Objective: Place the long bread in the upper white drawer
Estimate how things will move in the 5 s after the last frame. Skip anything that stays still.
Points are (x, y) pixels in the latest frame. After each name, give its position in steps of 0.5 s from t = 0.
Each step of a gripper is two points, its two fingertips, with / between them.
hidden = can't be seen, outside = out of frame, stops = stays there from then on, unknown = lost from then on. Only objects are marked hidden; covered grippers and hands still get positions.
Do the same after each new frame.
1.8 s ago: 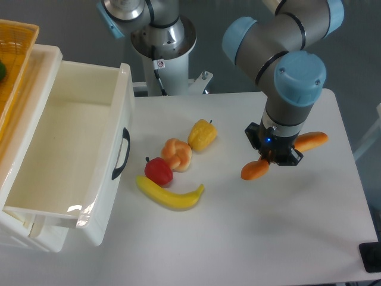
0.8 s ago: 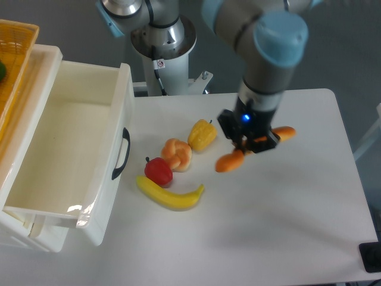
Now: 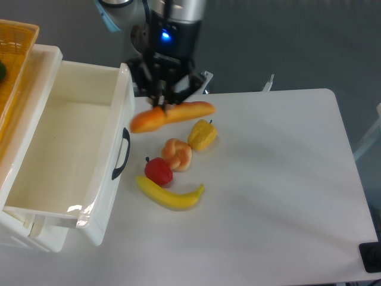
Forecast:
long bread: (171, 116) (121, 102) (75, 91) (61, 107) (56, 138) (58, 176) (68, 175) (68, 175) (68, 175) (72, 177) (75, 177)
gripper: (164, 115)/(162, 114) (91, 104)/(90, 104) (63, 87)/(61, 86) (49, 106)/(47, 105) (59, 128)/(39, 120) (91, 140)/(48, 127) (98, 142)/(55, 128) (103, 147)/(59, 134) (92, 152)/(48, 140) (90, 163)/(48, 154) (89, 172)/(46, 162)

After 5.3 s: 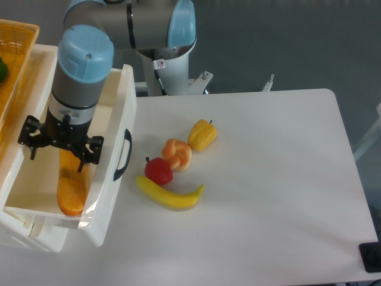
long bread: (73, 176) (73, 176) (73, 176) (73, 176) (73, 176) (73, 176) (74, 170) (73, 161) (75, 162) stops
white drawer with black handle: (74, 150) (74, 150) (74, 150) (74, 150) (74, 150) (74, 150) (73, 144) (73, 137) stops
gripper: (80, 169)/(37, 158) (68, 162)/(23, 147) (65, 175)/(16, 159) (72, 206)/(25, 189) (75, 216)/(28, 199) (76, 226)/(29, 209) (73, 226)/(28, 210) (65, 204)/(21, 187) (62, 203)/(17, 185) (64, 201)/(20, 184) (65, 191)/(21, 174)

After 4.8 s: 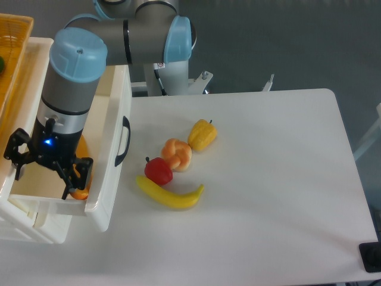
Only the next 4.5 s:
gripper: (65, 198)/(21, 180) (66, 191)/(22, 174) (63, 190)/(18, 171) (69, 196)/(23, 179) (73, 203)/(28, 186) (79, 201)/(34, 185) (78, 201)/(33, 184) (75, 195)/(31, 178) (116, 180)/(68, 167) (237, 185)/(197, 176)

